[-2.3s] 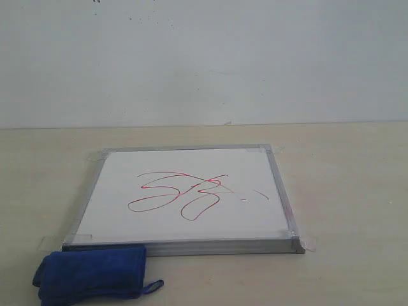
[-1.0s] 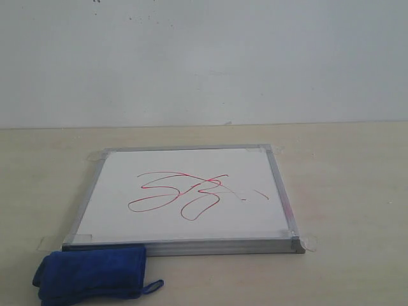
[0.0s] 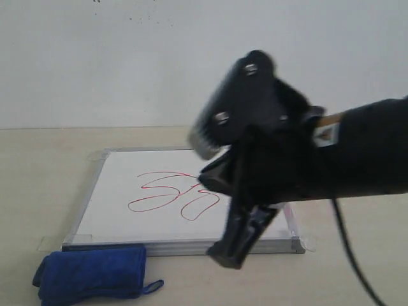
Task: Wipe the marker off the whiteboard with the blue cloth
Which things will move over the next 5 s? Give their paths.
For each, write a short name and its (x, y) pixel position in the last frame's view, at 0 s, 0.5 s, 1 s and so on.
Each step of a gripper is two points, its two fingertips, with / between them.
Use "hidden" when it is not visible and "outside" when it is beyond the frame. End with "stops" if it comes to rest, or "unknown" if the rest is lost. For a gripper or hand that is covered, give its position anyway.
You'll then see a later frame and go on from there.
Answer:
blue cloth: (91, 275) (91, 275) (91, 275) (91, 275) (91, 275) (91, 275) (91, 275) (91, 275) (90, 274) (93, 265) (110, 223)
robot's right gripper: (203, 180)/(203, 180) (99, 252)/(99, 252) (87, 237)/(88, 236) (69, 294)/(76, 251) (70, 292)/(78, 250) (72, 302)/(84, 248) (76, 305)/(87, 253) outside/(90, 257) (76, 305)/(87, 254) (83, 290)/(87, 271) (69, 260)/(74, 240)

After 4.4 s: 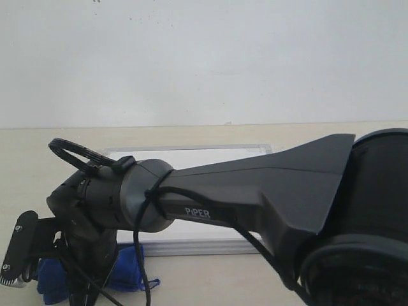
blue cloth: (90, 273) (107, 232) (123, 191) (125, 186) (122, 191) (120, 196) (146, 196) (150, 200) (185, 200) (174, 207) (190, 205)
robot's right gripper: (83, 291)/(87, 271) (75, 274)/(80, 254) (104, 204)/(112, 187) (119, 153)/(133, 146) (107, 183)/(121, 178) (104, 201)/(118, 196) (145, 202)/(157, 194) (116, 216)/(128, 208) (181, 207)/(190, 196) (153, 225)/(163, 214) (181, 212)/(190, 202)

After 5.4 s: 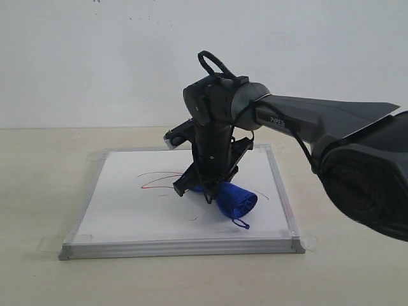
blue cloth: (223, 194) (223, 200) (224, 205) (224, 211) (257, 199) (291, 187) (175, 202) (185, 193) (217, 188) (204, 186) (195, 181)
robot's right gripper: (211, 197)/(221, 190) (173, 221)/(183, 212) (187, 223)/(197, 213) (205, 214)/(217, 208) (263, 189)/(275, 186) (275, 188)/(286, 182) (161, 196)/(174, 195) (169, 188)/(181, 186) (214, 181)/(226, 177) (177, 185)/(188, 181) (207, 176)/(217, 170)

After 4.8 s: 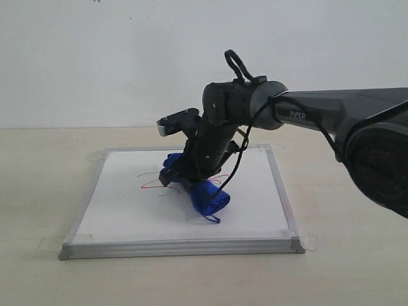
blue cloth: (196, 185) (194, 175) (191, 171) (185, 177) (176, 181) (153, 180) (146, 178) (133, 178) (143, 172) (141, 170) (125, 175)
robot's right gripper: (182, 186)/(192, 180) (194, 169)/(206, 166) (189, 174)/(200, 169) (140, 194)/(151, 187) (181, 182)/(192, 177) (130, 186)/(142, 182) (145, 177)/(157, 175) (114, 183)/(125, 176) (116, 171)/(126, 164) (123, 175)/(134, 169) (112, 178)/(123, 172)

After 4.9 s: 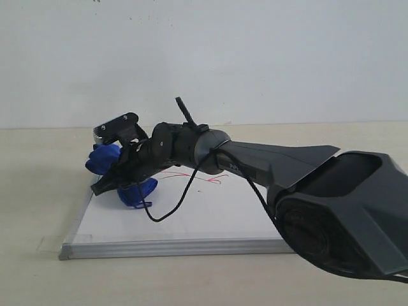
blue cloth: (122, 176) (137, 170) (139, 170) (154, 169) (144, 173) (185, 176) (226, 176) (209, 184) (175, 195) (154, 171) (138, 161)
robot's right gripper: (110, 178)/(121, 172) (134, 170)/(146, 169) (122, 175)/(132, 170) (152, 173)/(163, 169) (131, 171)/(142, 168) (172, 180)/(183, 173) (226, 177)/(234, 169) (166, 205)/(174, 196) (157, 207)/(166, 200) (142, 167)/(153, 165) (121, 157)/(132, 155)

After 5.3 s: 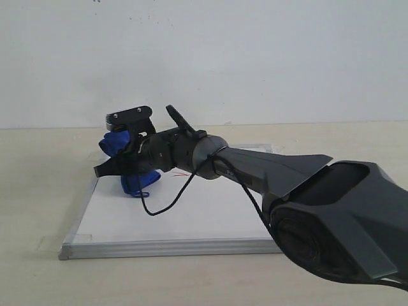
blue cloth: (129, 164) (143, 162) (154, 160) (168, 164) (196, 162) (201, 164) (141, 185) (175, 166) (283, 185) (347, 203) (320, 200)
robot's right gripper: (118, 163)/(129, 159) (138, 167)/(149, 163) (147, 165)/(158, 161) (165, 170)/(174, 163) (195, 172)/(202, 163) (189, 178)/(196, 169) (126, 191)/(136, 183) (156, 178)/(165, 169) (289, 178)/(302, 171) (328, 191)/(343, 193) (294, 190)/(308, 191)

